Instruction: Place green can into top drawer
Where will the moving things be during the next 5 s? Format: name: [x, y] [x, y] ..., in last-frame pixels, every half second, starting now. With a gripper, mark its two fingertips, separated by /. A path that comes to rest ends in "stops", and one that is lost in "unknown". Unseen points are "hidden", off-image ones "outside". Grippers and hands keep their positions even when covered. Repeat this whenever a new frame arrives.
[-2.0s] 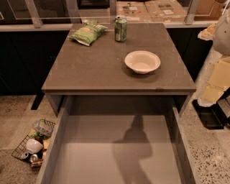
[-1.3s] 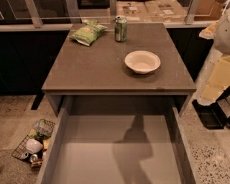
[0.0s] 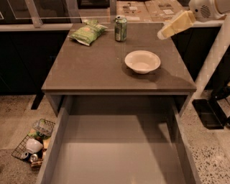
robot gripper with yellow fingers: [160, 36]/[177, 0] [147, 33]/[163, 5] [137, 37]/[152, 14] [134, 36]/[149, 15] [126, 33]/[139, 17] [120, 30]/[131, 18] [116, 28]/[125, 17] [115, 28]/[125, 17] [112, 29]/[122, 18] [110, 30]/[119, 19] [108, 30]/[117, 19]

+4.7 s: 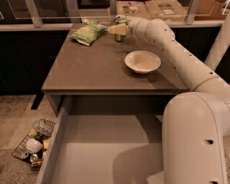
green soda can: [121, 29] [121, 29] [119, 29] [118, 29] [117, 29] [116, 27] [116, 20] [118, 9] [123, 0] [120, 2] [116, 14]
robot gripper with yellow fingers: [109, 30]/[119, 19] [107, 29]/[116, 19] [110, 26]/[115, 20] [110, 26]/[115, 21] [110, 26]/[115, 21] [109, 24]/[115, 19] [109, 17]/[114, 11] [109, 6]/[116, 2] [112, 0]/[120, 0] [108, 0]/[117, 0] [104, 11]/[113, 8]

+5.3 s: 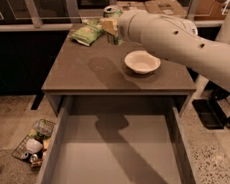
green soda can: [114, 25] [111, 29] [107, 32] [105, 60] [102, 88] [103, 109] [111, 119] [113, 119] [113, 123] [113, 130] [110, 133]
robot gripper with yellow fingers: [101, 23]/[111, 16] [98, 25]/[109, 19] [95, 28]/[106, 21] [93, 57]/[106, 48] [91, 87]/[106, 75] [92, 110]/[108, 95] [99, 123]/[116, 103] [101, 122]/[118, 103] [102, 127]/[118, 108] [104, 133]/[117, 116] [102, 136]/[113, 119]

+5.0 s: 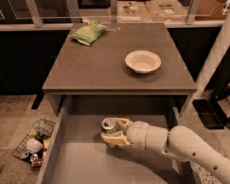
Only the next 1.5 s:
green soda can: [110, 133] [104, 134] [101, 135] [101, 135]
robot gripper with yellow fingers: [102, 136]/[113, 119] [96, 138]/[107, 121] [93, 138]/[103, 122] [93, 138]/[103, 122]

